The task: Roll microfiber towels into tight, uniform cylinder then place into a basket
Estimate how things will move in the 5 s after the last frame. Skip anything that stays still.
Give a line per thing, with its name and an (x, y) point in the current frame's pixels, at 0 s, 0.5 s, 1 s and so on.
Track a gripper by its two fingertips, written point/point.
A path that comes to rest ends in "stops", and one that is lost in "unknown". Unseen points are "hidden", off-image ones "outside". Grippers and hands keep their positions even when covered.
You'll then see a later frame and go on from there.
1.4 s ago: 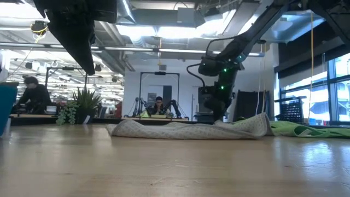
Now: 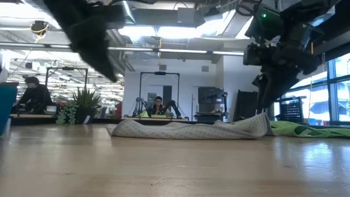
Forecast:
gray microfiber towel: (190, 129) (182, 130) (173, 130) (163, 131) (162, 131) (162, 131) (162, 131) (162, 131) (163, 131) (166, 131) (169, 132)
robot's left gripper: (117, 80)/(117, 80) (151, 112)/(151, 112) (124, 134)/(124, 134) (102, 135)/(102, 135) (130, 116)/(130, 116) (132, 123)/(132, 123) (130, 134)/(130, 134) (127, 135)/(127, 135) (123, 137)/(123, 137) (121, 137)/(121, 137) (118, 129)/(118, 129)
robot's right gripper: (261, 106)/(256, 108) (259, 106)/(255, 107) (259, 106)/(255, 107) (249, 105)/(245, 107) (245, 122)/(241, 122) (247, 137)/(243, 136) (250, 139)/(245, 137) (254, 140)/(249, 139) (257, 141)/(254, 140) (269, 134)/(266, 135) (277, 133)/(275, 134)

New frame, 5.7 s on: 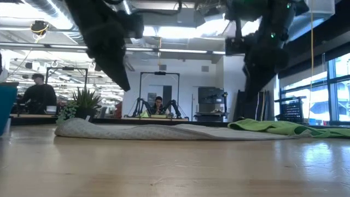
robot's left gripper: (128, 89)/(128, 89) (104, 79)/(103, 79) (110, 83)/(109, 81) (89, 105)/(88, 105) (86, 116)/(90, 116) (80, 122)/(83, 120) (88, 121)/(91, 119) (89, 120)/(89, 120) (89, 120)/(90, 119) (90, 130)/(92, 129) (93, 133)/(93, 133)
robot's right gripper: (245, 100)/(244, 99) (234, 89)/(232, 86) stops

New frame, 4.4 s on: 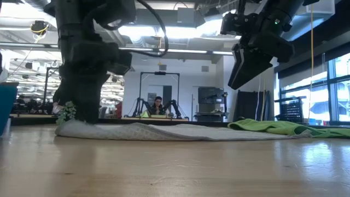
robot's left gripper: (93, 123)/(95, 122) (91, 133)/(92, 133) (95, 132)/(95, 132) (105, 125)/(105, 125) (101, 125)/(102, 125) (109, 124)/(110, 123) (113, 123)/(111, 123) (126, 123)/(122, 124) (120, 125)/(117, 126) (128, 124)/(126, 125) (130, 123)/(129, 123)
robot's right gripper: (233, 88)/(230, 86) (233, 88)/(230, 86) (233, 88)/(230, 86) (247, 101)/(238, 99) (243, 103)/(233, 101) (243, 103)/(232, 101) (242, 103)/(232, 101) (242, 103)/(232, 100) (241, 102)/(231, 100) (241, 102)/(231, 100) (238, 101)/(228, 98)

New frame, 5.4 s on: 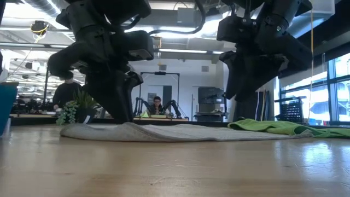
robot's left gripper: (130, 123)/(127, 123) (123, 124)/(117, 123) (122, 125)/(116, 125) (125, 125)/(119, 125) (116, 133)/(110, 133) (108, 130)/(100, 129) (96, 136)/(87, 136) (91, 138)/(91, 138) (106, 133)/(106, 133) (116, 127)/(116, 127) (88, 135)/(88, 135)
robot's right gripper: (237, 100)/(227, 98) (236, 100)/(227, 98) (235, 100)/(226, 97) (235, 99)/(226, 97) (235, 99)/(226, 97) (235, 99)/(226, 97) (235, 99)/(226, 97) (235, 99)/(226, 97) (238, 101)/(228, 98) (262, 123)/(249, 119) (274, 138)/(263, 132)

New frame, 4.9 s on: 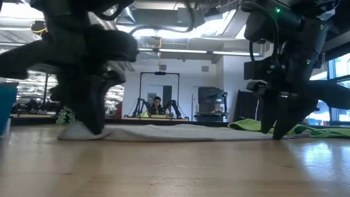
gray microfiber towel: (172, 133) (165, 132) (164, 132) (156, 127) (151, 119) (147, 112) (146, 113) (143, 117) (143, 120) (142, 122) (140, 124)
robot's left gripper: (99, 132)/(99, 132) (81, 134)/(81, 134) (82, 133)/(82, 133) (88, 118)/(88, 118) (98, 75)/(98, 75) (91, 81)/(91, 81) (86, 94)/(86, 94) (84, 99)/(84, 99) (89, 107)/(89, 107) (89, 107)/(89, 107) (90, 107)/(91, 110)
robot's right gripper: (275, 138)/(263, 132) (273, 137)/(263, 131) (275, 139)/(272, 138) (266, 128)/(265, 128) (244, 99)/(244, 98) (220, 96)/(220, 96) (209, 96)/(209, 96) (201, 107)/(201, 107) (199, 108)/(199, 108) (198, 107)/(198, 107) (197, 106)/(197, 105)

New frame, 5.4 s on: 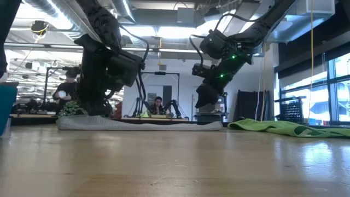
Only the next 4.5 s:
gray microfiber towel: (139, 125) (140, 126) (140, 127) (141, 128) (139, 129) (136, 131) (136, 132) (138, 133) (139, 134) (143, 135)
robot's left gripper: (87, 108)/(88, 112) (86, 108)/(88, 113) (94, 121)/(97, 125) (92, 128)/(95, 131) (90, 131)/(94, 133) (113, 116)/(116, 117) (100, 113)/(103, 115) (95, 126)/(98, 127) (93, 132)/(96, 134) (110, 133)/(112, 133)
robot's right gripper: (196, 106)/(196, 106) (196, 105)/(197, 104) (196, 114)/(197, 113) (198, 115)/(199, 114) (198, 115)/(199, 114) (194, 110)/(195, 110) (191, 109)/(192, 108) (190, 114)/(191, 113) (192, 118)/(194, 117) (192, 112)/(195, 110)

